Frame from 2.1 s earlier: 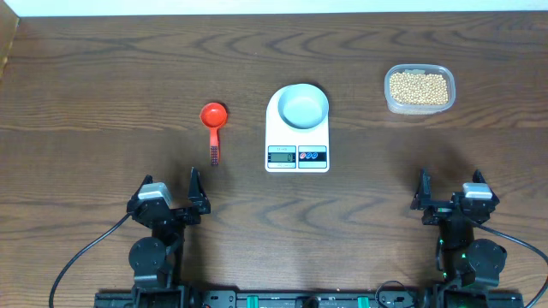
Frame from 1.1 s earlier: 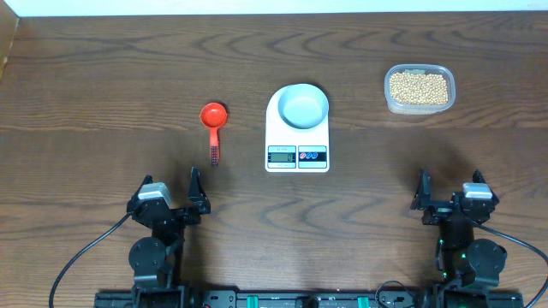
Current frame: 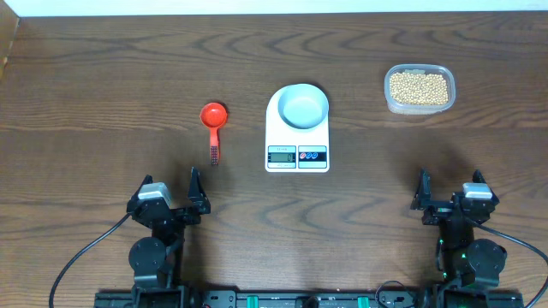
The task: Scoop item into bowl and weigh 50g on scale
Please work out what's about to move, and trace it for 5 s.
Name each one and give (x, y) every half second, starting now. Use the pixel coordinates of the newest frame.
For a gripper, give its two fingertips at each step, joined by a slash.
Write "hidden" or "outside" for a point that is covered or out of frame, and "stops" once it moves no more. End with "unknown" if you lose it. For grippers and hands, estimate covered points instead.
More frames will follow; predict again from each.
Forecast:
robot's left gripper: (152, 176)/(195, 171) (152, 176)/(195, 171) (153, 178)/(195, 173) (152, 173)/(195, 167) (148, 153)/(193, 146) (148, 125)/(192, 120) (156, 117)/(198, 114) (162, 124)/(202, 122) (166, 118)/(205, 117) (176, 114)/(213, 116) (178, 116)/(215, 118)

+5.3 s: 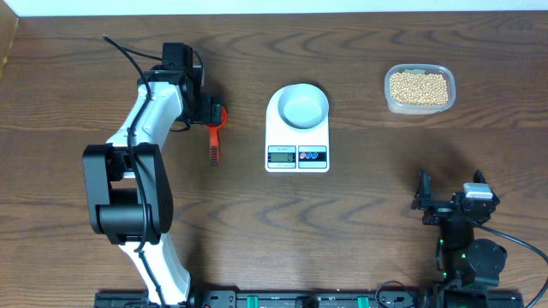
red measuring scoop: (214, 128) (214, 128) (214, 128) (214, 128) (213, 129) (211, 131) (208, 132) (208, 131) (205, 122) (200, 114) (201, 108)
robot's left gripper: (178, 114)/(215, 116) (181, 120)/(216, 122) (181, 120)/(216, 122) (185, 120)/(212, 121) (193, 120)/(204, 121) (195, 120)/(201, 121) (198, 120)/(199, 121) (197, 118)/(199, 119) (191, 99)/(192, 99) (190, 104)/(191, 104) (171, 100)/(172, 99)

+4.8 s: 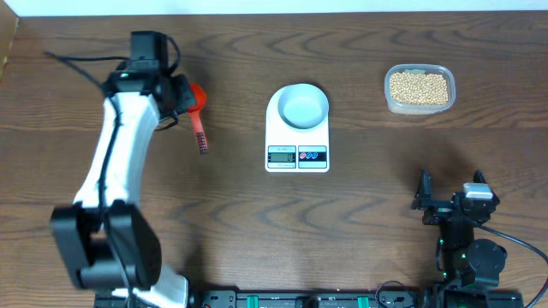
red measuring scoop: (195, 112) (207, 104) (220, 96) (227, 92) (230, 92) (230, 92) (230, 91) (234, 87) (257, 86) (274, 89) (286, 91)
robot's left gripper: (177, 103)/(179, 102) (189, 98)/(190, 98) (207, 97)/(207, 96) (211, 97)/(211, 96) (213, 97)/(214, 96) (213, 97)/(214, 96) (213, 97)/(214, 95) (214, 92)/(214, 90) (238, 90)/(239, 89) (258, 96)/(259, 94) (268, 99)/(269, 97)
robot's right gripper: (424, 170)/(474, 172) (424, 170)/(474, 172) (424, 170)/(474, 172) (424, 170)/(474, 172) (419, 166)/(469, 163) (428, 150)/(479, 149) (400, 103)/(440, 95) (386, 79)/(407, 72) (346, 77)/(367, 78) (325, 87)/(343, 86) (307, 97)/(326, 94)

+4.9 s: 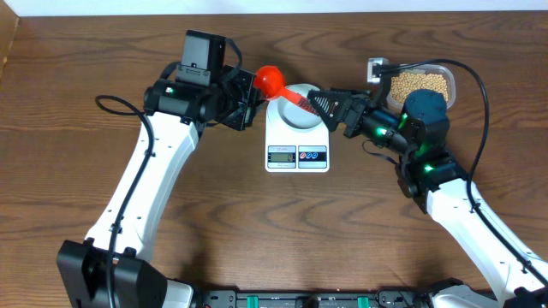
red measuring scoop: (283, 90) (299, 94) (305, 97) (307, 98) (307, 99) (311, 97) (320, 92) (342, 84) (373, 78) (383, 77) (387, 80)
robot's left gripper: (264, 98)/(265, 96) (279, 100)/(280, 98) (288, 103)/(288, 102) (288, 104)/(288, 102) (288, 104)/(288, 102) (281, 122)/(295, 82) (280, 121)/(296, 81) (265, 110)/(287, 74) (258, 108)/(291, 90) (233, 110)/(274, 112) (226, 110)/(267, 120)
robot's right gripper: (310, 95)/(329, 93) (306, 102)/(321, 100) (308, 102)/(319, 101) (312, 102)/(315, 102) (313, 102)/(313, 102) (313, 104)/(313, 104) (317, 101)/(317, 101) (346, 87)/(346, 87) (375, 81)/(375, 81) (382, 83)/(382, 83) (387, 79)/(387, 79)

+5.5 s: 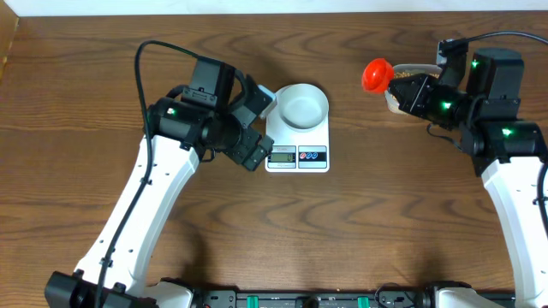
red measuring scoop: (391, 83) (391, 91) (405, 91) (417, 90) (430, 82) (440, 79) (447, 83) (442, 85) (439, 85) (436, 85) (434, 86)
robot's right gripper: (391, 84)/(391, 84) (391, 93)/(391, 93) (403, 94)/(403, 94) (420, 93)/(420, 93) (430, 78)/(430, 78) (441, 74)/(441, 74) (444, 80)/(444, 80) (437, 80)/(437, 80) (435, 78)/(435, 78) (432, 82)/(432, 82) (429, 83)/(429, 83)

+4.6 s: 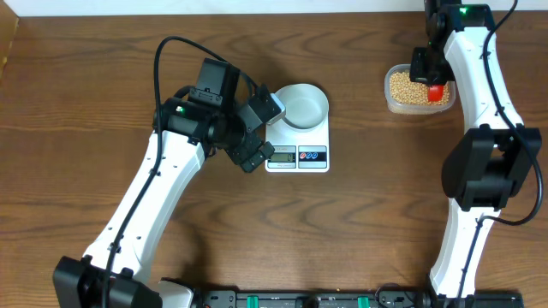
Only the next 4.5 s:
robot's left gripper: (247, 122)/(270, 154) (247, 122)/(270, 154) (248, 112)/(274, 143) (247, 112)/(277, 138) stops
robot's right gripper: (432, 82)/(432, 82) (428, 83)/(428, 83) (424, 85)/(424, 85) stops

